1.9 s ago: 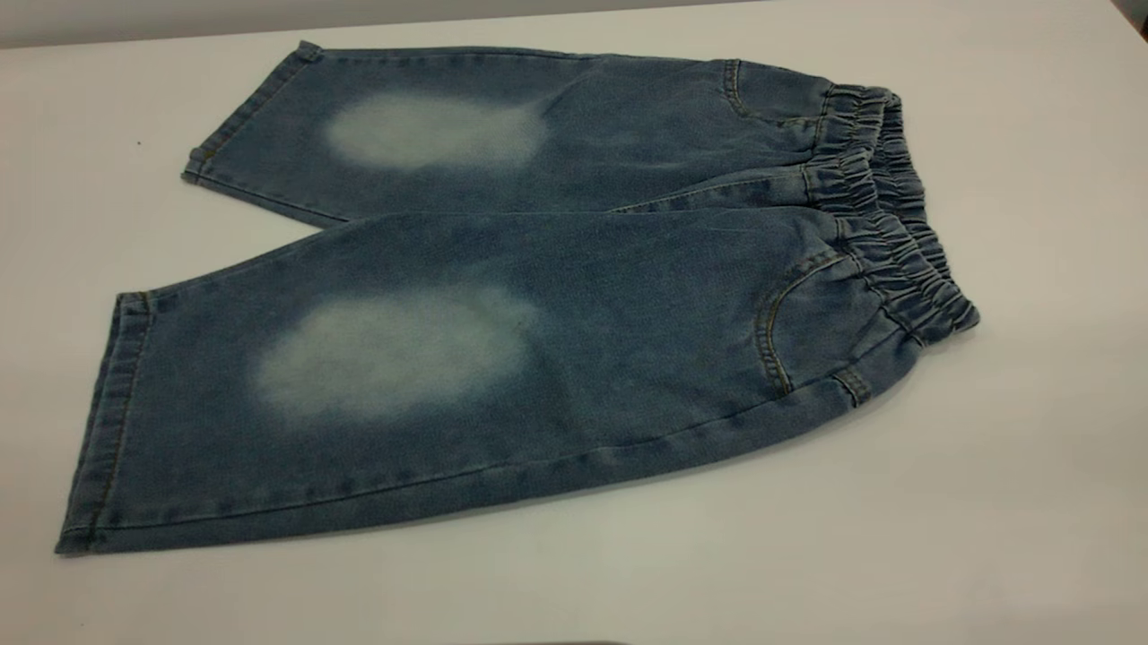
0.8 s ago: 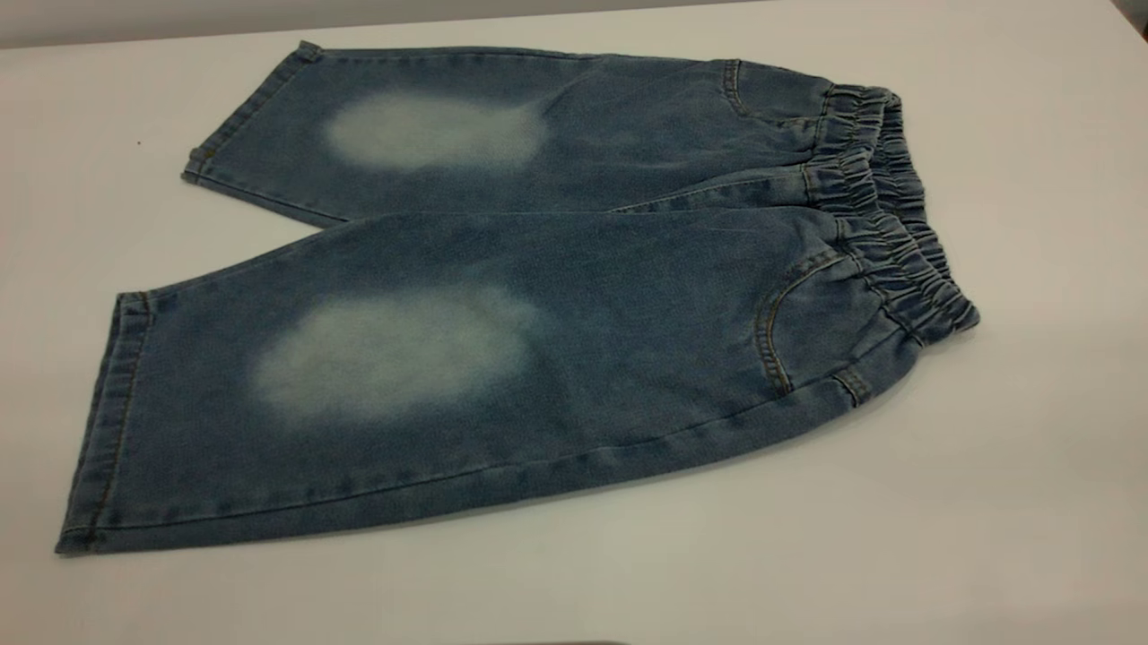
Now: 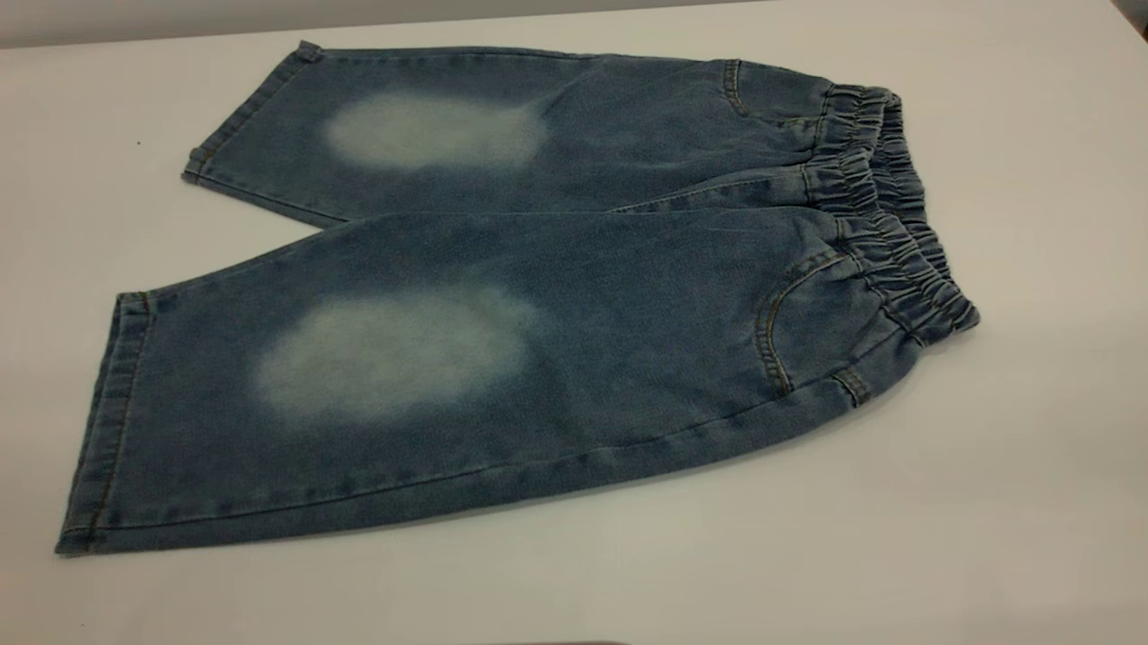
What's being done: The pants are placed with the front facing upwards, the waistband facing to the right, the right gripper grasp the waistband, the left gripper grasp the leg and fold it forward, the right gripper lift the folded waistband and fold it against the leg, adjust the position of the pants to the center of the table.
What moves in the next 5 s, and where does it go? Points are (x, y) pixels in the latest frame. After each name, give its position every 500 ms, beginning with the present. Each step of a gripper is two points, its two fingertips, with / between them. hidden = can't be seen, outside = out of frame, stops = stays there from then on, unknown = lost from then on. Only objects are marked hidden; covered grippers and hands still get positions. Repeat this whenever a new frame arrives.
robot's left gripper: outside outside outside outside outside outside outside outside outside outside outside/(28, 429)
robot's right gripper: outside outside outside (956, 71)/(1028, 136) (906, 215)/(976, 267) (943, 283)/(1004, 337) (923, 275)/(968, 334) (900, 264)/(931, 317) (887, 249)/(910, 294) (899, 296)/(902, 300) (899, 300)/(901, 304)

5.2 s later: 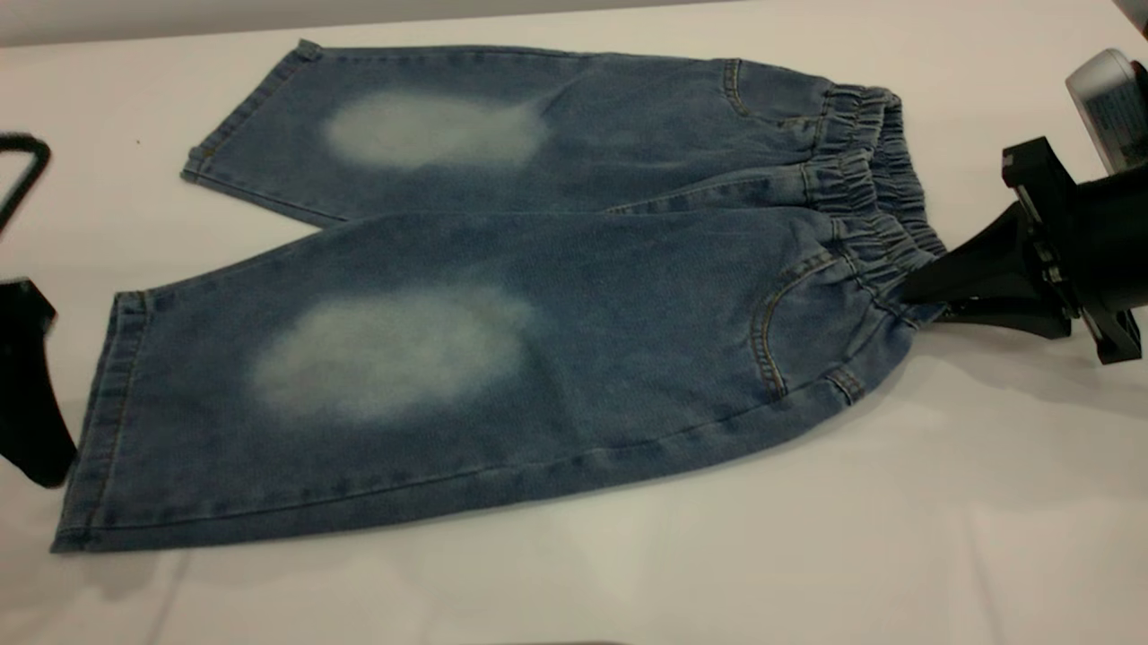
blue denim pants: (506, 288) (506, 288) (504, 288) (501, 283) (515, 260) (534, 234) (581, 216) (635, 200) (653, 192) (671, 187) (676, 184)
robot's left gripper: outside/(42, 477) outside/(95, 527) (13, 573)/(103, 557) (65, 550)/(74, 549) outside/(9, 370) outside outside (225, 91)/(232, 91) (304, 40)/(310, 41) (361, 63)/(367, 64) (413, 35)/(419, 37)
robot's right gripper: (899, 300)/(901, 304) (898, 301)/(901, 305) (898, 301)/(901, 305) (897, 301)/(900, 305) (900, 228)/(903, 232) (955, 179)/(958, 184) (1006, 179)/(1010, 184) (1043, 140)/(1047, 143) (1008, 119)/(1012, 122) (1018, 137)/(1027, 143) (989, 91)/(1065, 132)

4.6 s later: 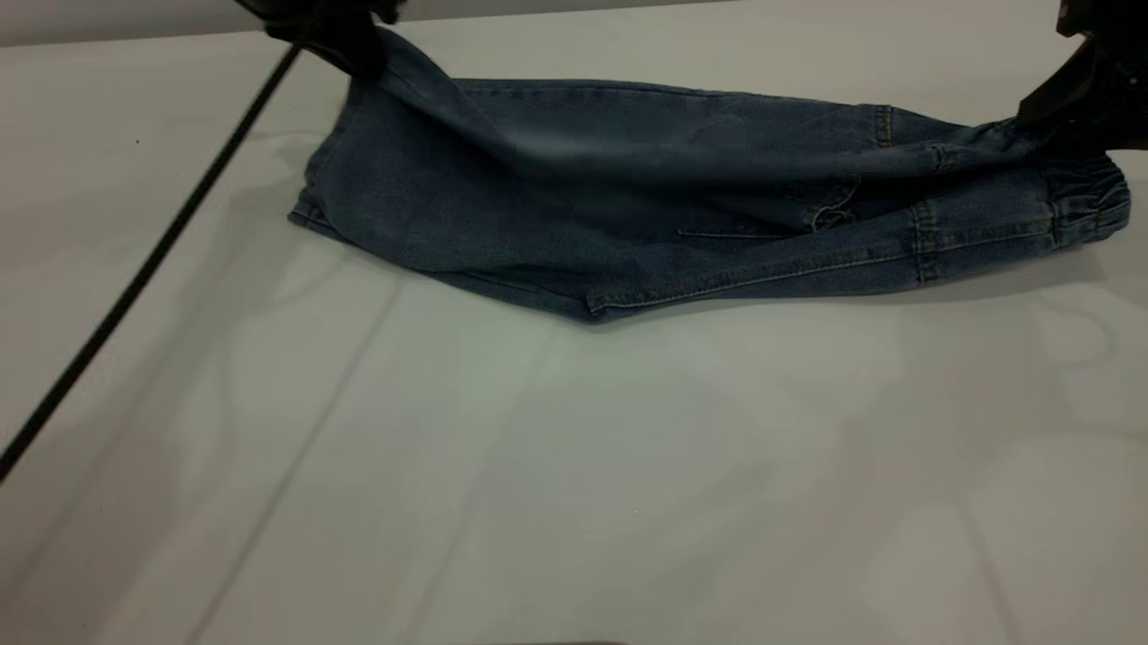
blue denim pants: (674, 186) (676, 184) (678, 181) (678, 181) (678, 181) (678, 180) (677, 178) (665, 172) (622, 165) (591, 165) (580, 165)
robot's left gripper: (378, 66)/(383, 68) (412, 27)/(419, 29) (391, 38)/(442, 55) (376, 48)/(435, 58) (376, 51)/(435, 60) (393, 54)/(452, 62) (432, 59)/(491, 70) (553, 64)/(606, 88) (598, 183)/(642, 218) (556, 116)/(603, 152) (364, 61)/(421, 83)
robot's right gripper: (1012, 133)/(1033, 144) (995, 67)/(1071, 107) (998, 61)/(1067, 104) (969, 159)/(1028, 221) (1027, 180)/(1079, 256) (1012, 185)/(1059, 254) (1015, 187)/(1038, 221) (1020, 136)/(1024, 141) outside outside outside

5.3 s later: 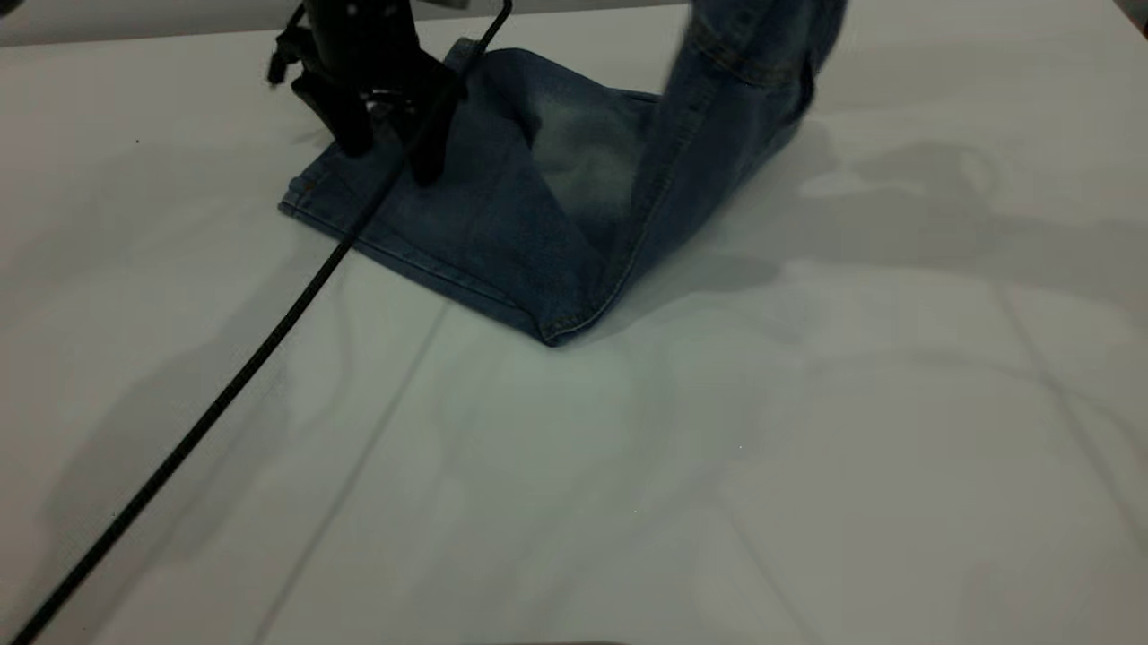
blue denim pants: (574, 165) (536, 153) (520, 158) (510, 163) (501, 167) (492, 172) (488, 175) (526, 182) (564, 188) stops
robot's left gripper: (381, 146)/(435, 165) (384, 155)/(437, 174) outside outside outside outside/(447, 23) (429, 175)/(446, 207) (502, 194)/(561, 217) (518, 79)/(581, 104) outside outside
robot's right gripper: outside outside outside outside outside/(536, 32) outside outside outside outside outside outside

